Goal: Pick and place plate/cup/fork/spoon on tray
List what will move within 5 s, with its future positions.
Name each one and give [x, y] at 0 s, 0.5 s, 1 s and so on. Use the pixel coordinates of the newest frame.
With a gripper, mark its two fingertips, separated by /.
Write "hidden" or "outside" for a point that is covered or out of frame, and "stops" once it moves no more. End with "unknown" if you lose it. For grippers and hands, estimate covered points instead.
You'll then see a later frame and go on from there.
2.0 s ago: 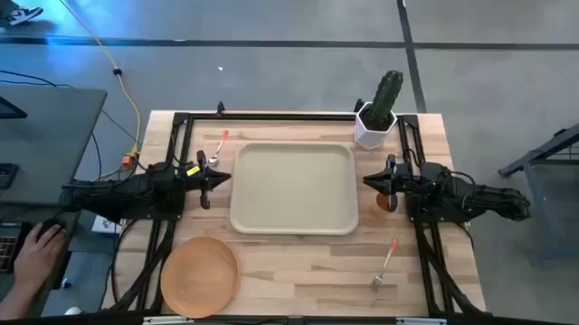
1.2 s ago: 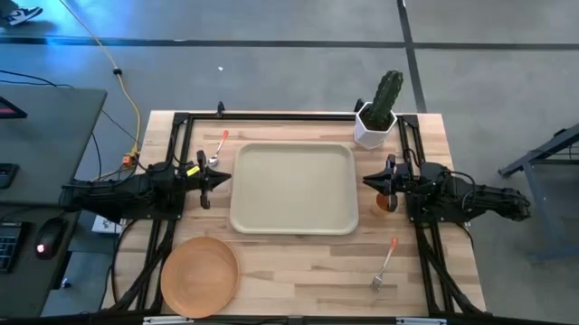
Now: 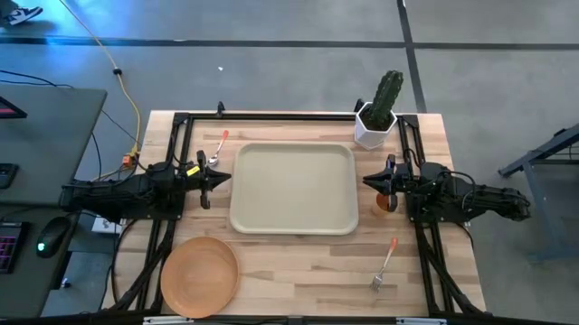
robot's left gripper: [231, 176]/[231, 176] [231, 176]/[231, 176] [231, 176]/[231, 176] [231, 176]/[231, 176] [229, 169]/[229, 169] [211, 150]/[211, 151] [190, 137]/[190, 137] [210, 138]/[210, 139] [243, 139]/[244, 139] [255, 146]/[255, 146] [262, 177]/[262, 177]
robot's right gripper: [363, 181]/[363, 179] [363, 181]/[363, 179] [363, 181]/[363, 179] [364, 177]/[364, 174] [379, 145]/[379, 144] [382, 141]/[383, 140] [386, 137]/[386, 136] [373, 145]/[373, 144] [361, 147]/[361, 146] [345, 150]/[346, 149] [334, 164]/[335, 163]

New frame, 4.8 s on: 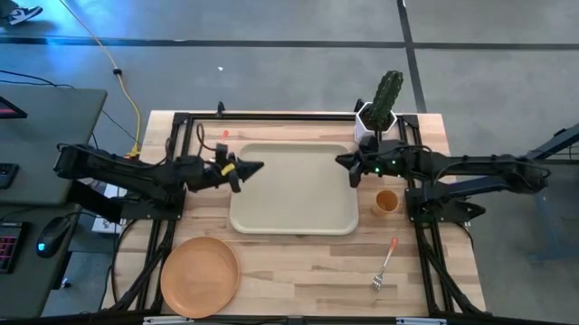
robot's left gripper: [264, 165]/[264, 165] [255, 180]/[255, 180] [242, 193]/[242, 193] [240, 197]/[240, 197] [240, 200]/[240, 200] [240, 209]/[240, 209] [242, 227]/[242, 227] [242, 231]/[242, 231] stops
robot's right gripper: [335, 160]/[336, 159] [327, 165]/[328, 164] [269, 189]/[270, 188] [239, 219]/[243, 212] [237, 244]/[241, 237] [236, 261]/[242, 251] [238, 265]/[244, 255] [235, 272]/[242, 262] [229, 263]/[236, 257] [239, 261]/[242, 258] [237, 261]/[240, 258]

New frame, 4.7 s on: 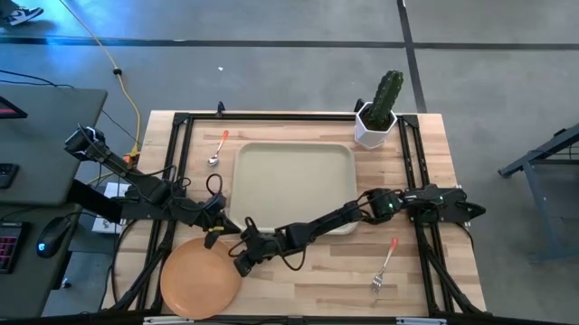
orange plate: [201, 279] [205, 286] [208, 293] [220, 293] [227, 283] [229, 269] [233, 257] [238, 248] [245, 247] [251, 239] [247, 249]
robot's left gripper: [240, 231]/[240, 232] [240, 231]/[240, 232] [239, 233]/[239, 233] [239, 234]/[239, 235] [241, 221]/[241, 221] [242, 210]/[242, 210] [242, 214]/[242, 214] [239, 217]/[239, 217] [237, 219]/[237, 219] stops
robot's right gripper: [239, 261]/[242, 258] [237, 264]/[240, 260] [237, 264]/[238, 264] [237, 259]/[237, 259] [248, 246]/[248, 246] [247, 232]/[247, 232] [247, 225]/[247, 225] [254, 213]/[254, 213] [259, 213]/[259, 213] [262, 205]/[262, 205] [256, 213]/[256, 213]

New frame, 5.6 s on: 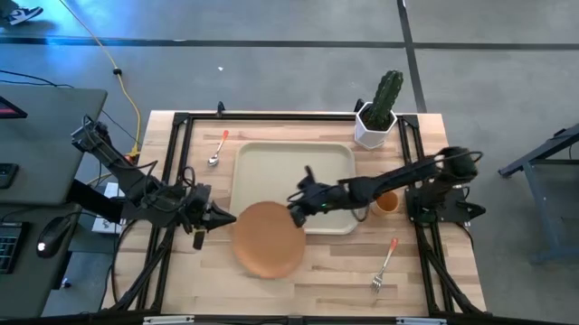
orange plate: [269, 239] [278, 226] [283, 217] [283, 216] [285, 208] [289, 196] [295, 187] stops
robot's left gripper: [236, 219]/[236, 219] [242, 209]/[242, 209] [245, 200]/[245, 200] [248, 188]/[248, 188] [249, 186]/[249, 186] [249, 176]/[249, 176] [248, 173]/[248, 173] [248, 153]/[248, 153] [275, 144]/[275, 144] [281, 135]/[282, 136] [272, 97]/[276, 102]
robot's right gripper: [288, 207]/[288, 207] [318, 184]/[318, 184] [324, 188]/[325, 187] [307, 204]/[314, 200] [314, 199]/[316, 198] [316, 180]/[316, 179] [321, 170]/[321, 170] [325, 159]/[331, 156] [368, 173]/[372, 167] [385, 182]/[389, 177] [391, 199]/[395, 194]

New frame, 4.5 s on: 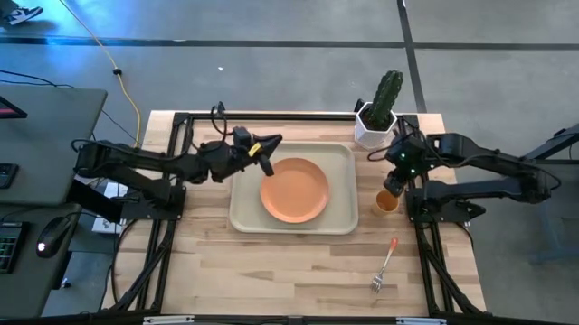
small orange cup: [385, 202] [385, 202] [385, 202] [385, 202] [385, 202] [382, 195] [375, 180] [364, 167] [348, 157] [340, 155] [340, 157]
robot's left gripper: [281, 135]/[282, 136] [272, 97]/[276, 102] [263, 89]/[267, 94] [261, 88]/[265, 93] [258, 91]/[261, 96] [255, 88]/[258, 94] [246, 77]/[251, 83] [244, 68]/[249, 73] [243, 71]/[247, 76] stops
robot's right gripper: [385, 182]/[389, 177] [391, 199]/[395, 194] [388, 209]/[394, 204] [389, 196]/[396, 191] [386, 191]/[392, 187] [386, 193]/[387, 193] [387, 188]/[387, 188] [372, 157]/[372, 157] [353, 149]/[353, 149] [347, 153]/[349, 152] [346, 146]/[353, 142]

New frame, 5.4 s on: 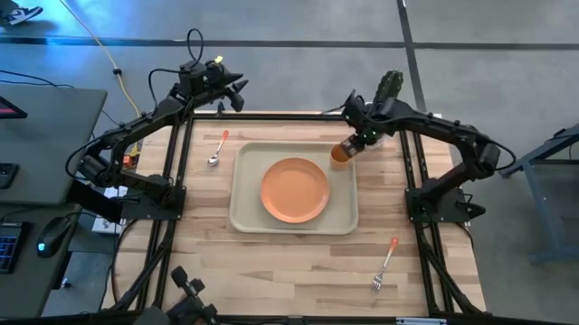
fork with orange handle: [385, 265] [385, 265] [385, 265] [385, 265] [385, 265] [385, 265] [379, 259] [363, 233] [339, 194] [327, 164] [321, 161]
robot's left gripper: [242, 76]/[247, 81] [260, 95]/[263, 100] [279, 134]/[282, 139] [279, 159]/[282, 165] [276, 167]/[280, 173] [277, 166]/[280, 172] [278, 157]/[282, 163] [279, 148]/[282, 155] [290, 143]/[293, 150] [308, 152]/[311, 160] [307, 135]/[314, 145]
robot's right gripper: [355, 146]/[362, 141] [377, 171]/[382, 163] [378, 198]/[380, 189] [387, 233]/[386, 222] [388, 268]/[384, 258] [386, 269]/[380, 261] [383, 266]/[382, 265] [361, 237]/[361, 237] [334, 196]/[334, 196] [322, 170]/[322, 170] [318, 160]/[318, 160]

